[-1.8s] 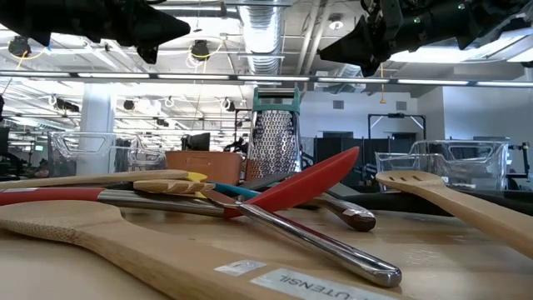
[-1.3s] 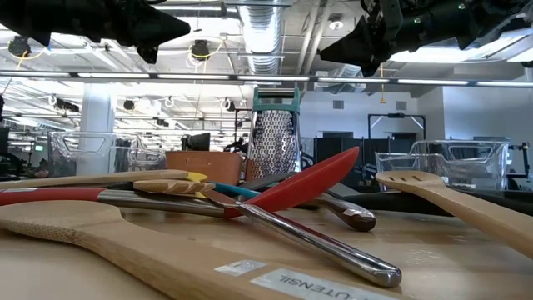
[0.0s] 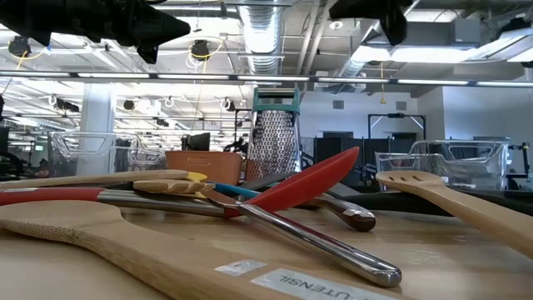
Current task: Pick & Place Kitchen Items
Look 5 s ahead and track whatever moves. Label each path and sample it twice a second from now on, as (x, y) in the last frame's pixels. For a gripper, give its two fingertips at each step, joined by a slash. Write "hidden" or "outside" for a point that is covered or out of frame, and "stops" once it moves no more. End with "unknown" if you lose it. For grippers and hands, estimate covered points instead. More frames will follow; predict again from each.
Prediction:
robot's right gripper: (332, 13)/(332, 13) (349, 28)/(349, 28) (338, 30)/(338, 30) (373, 37)/(373, 37) (451, 60)/(451, 60) (463, 114)/(463, 114) (460, 159)/(464, 159) (439, 159)/(486, 162) (469, 219)/(519, 217) (465, 187)/(505, 185) (507, 183)/outside

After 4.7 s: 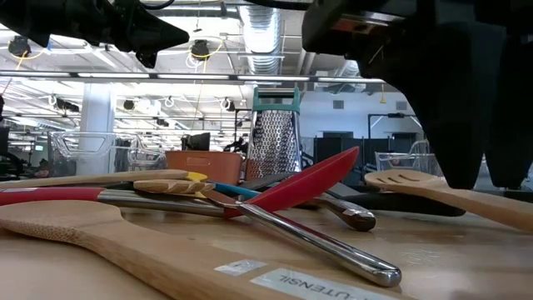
wooden slotted spoon: (453, 197) (453, 197) (450, 198) (441, 203) (435, 201) (435, 177) (432, 159) (414, 122) (387, 73) (361, 24) (376, 43)
robot's right gripper: (470, 183)/(509, 182) (516, 183)/outside outside outside outside (504, 208)/(530, 209) (481, 189)/(501, 187) (376, 97)/(390, 100) (368, 52)/(376, 53) (368, 45)/(374, 45) (383, 60)/(389, 59)

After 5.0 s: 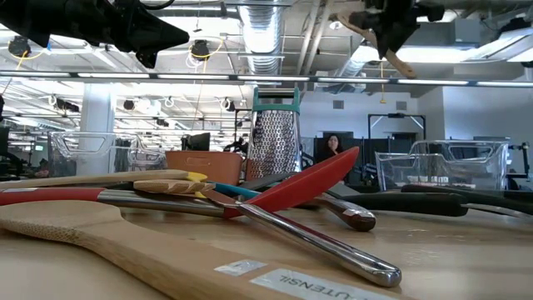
wooden slotted spoon: (376, 43) (397, 86) (409, 116) (420, 143) (429, 157) (432, 172) stops
robot's right gripper: (383, 60)/(389, 59) (408, 104)/(414, 102) (417, 140)/(423, 137) (426, 158)/(432, 156) (436, 170)/(442, 168) (427, 168)/(446, 162) (393, 118)/(406, 119) (363, 78)/(366, 80) (347, 28)/(348, 28) (354, 3)/(354, 4) (360, 27)/(361, 27)

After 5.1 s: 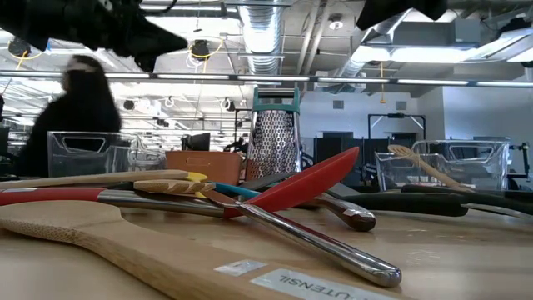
robot's left gripper: (185, 45)/(185, 45) (178, 70)/(178, 70) (180, 64)/(180, 64) (181, 59)/(181, 59) stops
robot's right gripper: (360, 27)/(361, 27) (360, 28)/(360, 28) (359, 29)/(360, 29) (354, 39)/(354, 39) (353, 43)/(353, 43) (354, 47)/(354, 47) (375, 113)/(375, 113) (389, 140)/(389, 140) (424, 133)/(424, 133) (463, 130)/(463, 130) (485, 165)/(485, 165)

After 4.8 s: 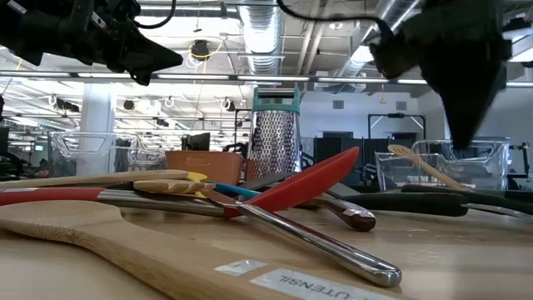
robot's right gripper: (464, 150)/(464, 150) (472, 143)/(472, 143) (475, 168)/(478, 170) (484, 193)/(492, 195) (470, 190)/(480, 194) (459, 189)/(469, 192) (456, 188)/(466, 192) (484, 214)/(492, 217) (487, 216)/(491, 217) (487, 216)/(491, 217) (483, 205)/(487, 207)

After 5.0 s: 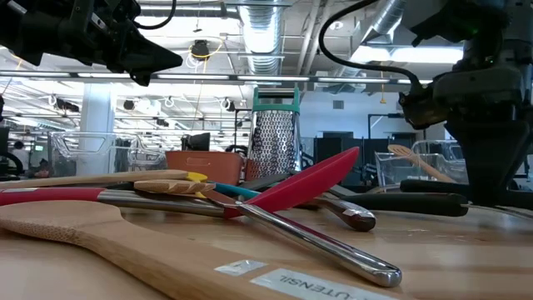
black-handled spatula: (428, 188) (412, 163) (345, 67) (308, 37) (303, 30) (298, 23) stops
robot's left gripper: (181, 60)/(181, 60) (181, 60)/(181, 60) (181, 60)/(181, 60) (190, 30)/(189, 28) (229, 39)/(231, 25) (273, 41)/(280, 27) (283, 33)/(291, 19) (300, 32)/(308, 17) (303, 31)/(309, 19) (304, 28)/(307, 23) (306, 27)/(307, 25)
robot's right gripper: (483, 205)/(487, 207) (463, 176)/(467, 179) (371, 83)/(375, 86) (326, 83)/(332, 82) (299, 71)/(306, 69) (307, 64)/(314, 62) stops

